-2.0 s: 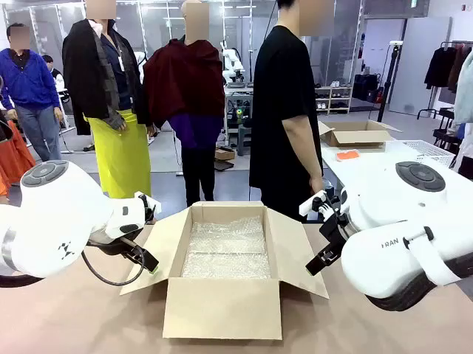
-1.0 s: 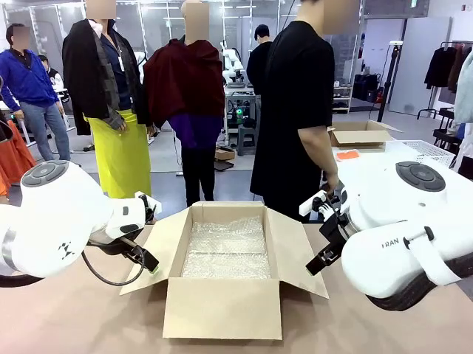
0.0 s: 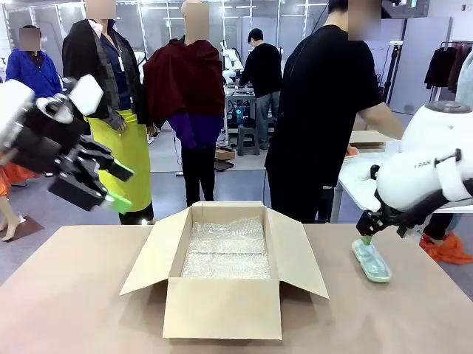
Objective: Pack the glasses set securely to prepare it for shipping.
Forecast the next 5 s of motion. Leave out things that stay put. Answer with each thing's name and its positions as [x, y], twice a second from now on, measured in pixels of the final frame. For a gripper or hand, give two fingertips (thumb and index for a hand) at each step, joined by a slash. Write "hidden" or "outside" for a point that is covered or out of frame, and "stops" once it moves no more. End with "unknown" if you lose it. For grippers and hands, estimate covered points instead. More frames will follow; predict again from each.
green glasses case: [371, 260] [371, 260] [371, 260] [371, 260] [371, 260] [371, 260] [370, 260] [371, 238] [363, 214] [317, 223] [271, 232]
pink glasses case: [347, 155] [347, 155] [353, 141] [352, 138] [347, 133] [337, 129] [334, 125] [336, 129] [336, 139] [340, 154] [344, 170]
hand on the left: outside outside [393, 127]/[394, 135] [356, 128]/[353, 138] [349, 123]/[347, 133] [339, 128]/[343, 134] [336, 125]/[338, 132] [341, 131]/[340, 140] [343, 140]/[344, 148] [343, 154]/[347, 161] [342, 168]/[350, 174]
hand on the right: outside outside outside [345, 138]/[346, 144] [341, 131]/[344, 138] [340, 121]/[347, 131] [339, 117]/[344, 125] [338, 122]/[345, 133] [341, 130]/[345, 137] outside outside
robot's left gripper: [130, 209]/[134, 179] [91, 181]/[100, 151] [105, 191]/[113, 162] stops
robot's right gripper: [399, 237]/[366, 242] [392, 243]/[360, 247] [395, 249]/[363, 251] [390, 260]/[359, 261] [385, 263]/[354, 263] [377, 265]/[355, 265] [376, 264]/[355, 263] [376, 242]/[355, 244] [364, 216]/[348, 221] [285, 199]/[280, 210] [236, 222]/[233, 235]

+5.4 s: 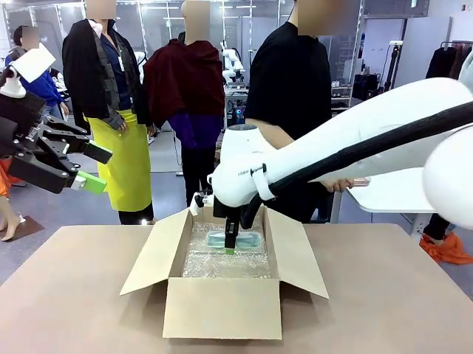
pink glasses case: [347, 182] [364, 216] [371, 248] [369, 253] stops
hand on the left: [342, 179]/[353, 185] [355, 214]/[365, 223] [362, 243]/[372, 254] [364, 245]/[372, 256] [361, 217]/[366, 226] [333, 192]/[331, 201] [324, 190]/[320, 200] [370, 191]/[369, 202] [381, 200]/[379, 210] [382, 195]/[378, 205] [369, 175]/[366, 184]
robot's right gripper: [232, 240]/[229, 253] [230, 240]/[226, 257] [230, 232]/[226, 251] [230, 233]/[226, 252] [230, 233]/[226, 252] [236, 219]/[230, 237] [257, 209]/[246, 226] [335, 226]/[312, 237] [401, 248]/[367, 252] [407, 248]/[372, 251] [410, 240]/[376, 248]

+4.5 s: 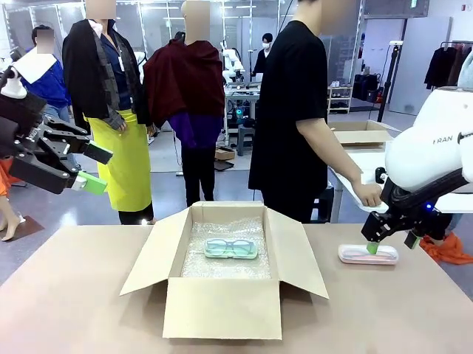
pink glasses case: [368, 254] [368, 254] [368, 254] [368, 254] [368, 254] [368, 254] [368, 254] [368, 254] [368, 254] [368, 252] [377, 217]
hand on the left: [382, 195]/[378, 205] [369, 175]/[366, 184] [374, 171]/[374, 180] [380, 167]/[383, 175] outside outside outside outside outside [383, 178]/[384, 187] outside
hand on the right: outside outside outside outside outside outside outside outside [369, 140]/[380, 140] [345, 138]/[350, 133] outside
robot's right gripper: [407, 248]/[372, 251] [410, 240]/[376, 248] [390, 216]/[383, 237] [373, 215]/[376, 236] [367, 234]/[372, 254] [365, 240]/[371, 260] [363, 245]/[369, 266] [367, 249]/[371, 268] [366, 253]/[368, 264] [366, 249]/[369, 263] [374, 215]/[376, 229]

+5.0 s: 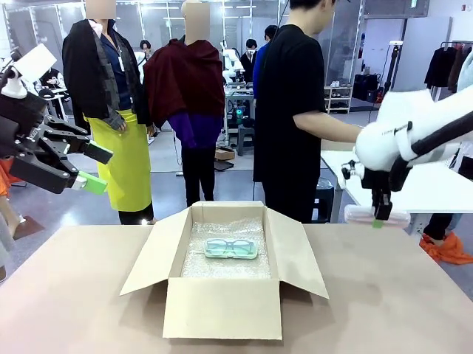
pink glasses case: [377, 217] [328, 217] [280, 217] [242, 235] [228, 254] [228, 264] [231, 271] stops
open cardboard box: [351, 137] [357, 144] [363, 151] [367, 155] [367, 156] hidden hidden hidden hidden hidden [367, 156]
bubble wrap sheet: hidden hidden [389, 151] [379, 129] [367, 108] hidden hidden hidden hidden hidden hidden
hand on the left: outside outside outside [356, 96]/[364, 99] [366, 100]/[374, 104] outside outside outside outside outside outside
robot's right gripper: [374, 215]/[376, 229] [360, 199]/[360, 212] [292, 200]/[290, 214] [245, 234]/[240, 249] [230, 251]/[225, 266] [231, 264]/[226, 280] [233, 261]/[227, 282] [234, 256]/[226, 278] [234, 257]/[227, 280] [234, 257]/[227, 280] [237, 243]/[227, 265]

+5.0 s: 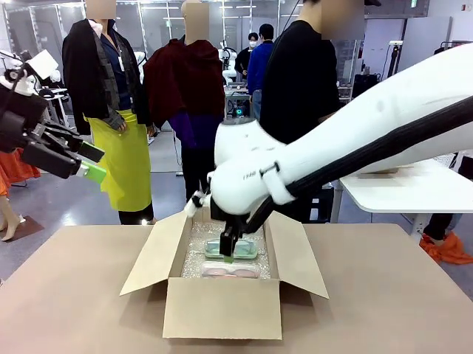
hand on the left: outside outside outside [319, 189]/[310, 196] [313, 194]/[303, 200] [315, 191]/[307, 197] [319, 195]/[310, 201] [322, 201]/[311, 207] [323, 204]/[312, 210] stops
robot's left gripper: [105, 180]/[106, 157] [102, 182]/[88, 182] [112, 207]/[92, 220] [118, 212]/[102, 230] [118, 214]/[101, 232] [120, 235]/[105, 256] [132, 238]/[122, 261] [143, 240]/[136, 264] [148, 238]/[146, 263] [147, 234]/[148, 251] [147, 238]/[147, 241]
robot's right gripper: [237, 243]/[227, 265] [273, 211]/[254, 229] [349, 204]/[319, 215] [409, 213]/[369, 218] [405, 211]/[366, 217] stops

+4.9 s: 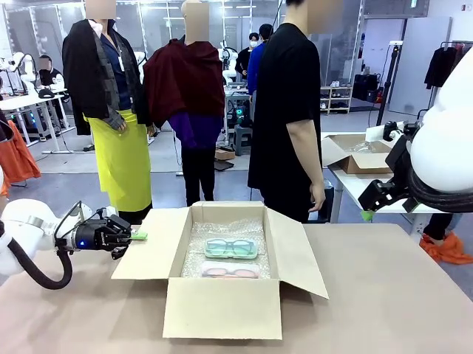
green glasses case: [231, 249] [231, 248] [228, 248] [208, 248] [171, 250] [143, 249] [115, 246] [102, 249] stops
pink glasses case: [231, 271] [230, 270] [227, 270] [205, 271] [166, 272] [135, 270] [103, 268] [88, 271] stops
open cardboard box: [225, 264] [225, 264] [221, 263] [198, 264] [156, 265] [123, 264] [91, 261] [76, 264] stops
open cardboard box: [364, 154] [364, 154] [364, 154] [364, 154] [364, 154] [364, 154] [362, 155] [354, 160] [355, 158] [319, 186] [259, 235]
bubble wrap sheet: [364, 150] [364, 150] [364, 150] [364, 150] [364, 150] [364, 150] [361, 152] [352, 158] [357, 154] [321, 179] [256, 225]
hand on the left: [322, 204]/[310, 212] [324, 204]/[311, 211] [325, 204]/[313, 210] [325, 204]/[313, 210] [330, 194]/[319, 201] [352, 149]/[347, 158] [346, 149]/[340, 158] [344, 158]/[338, 165] [329, 159]/[325, 176] [282, 164]/[278, 181] [216, 171]/[208, 181]
hand on the right: outside outside outside outside outside [335, 118]/[343, 115] [352, 132]/[361, 134] [351, 143]/[358, 140] [360, 139]/[366, 135] [335, 158]/[343, 155] [286, 196]/[296, 192]
robot's left gripper: [147, 238]/[148, 243] [147, 238]/[147, 239] [147, 238]/[147, 239] [127, 240]/[127, 241] [81, 239]/[81, 240] [48, 238]/[48, 239] [15, 231]/[15, 232] outside outside outside outside

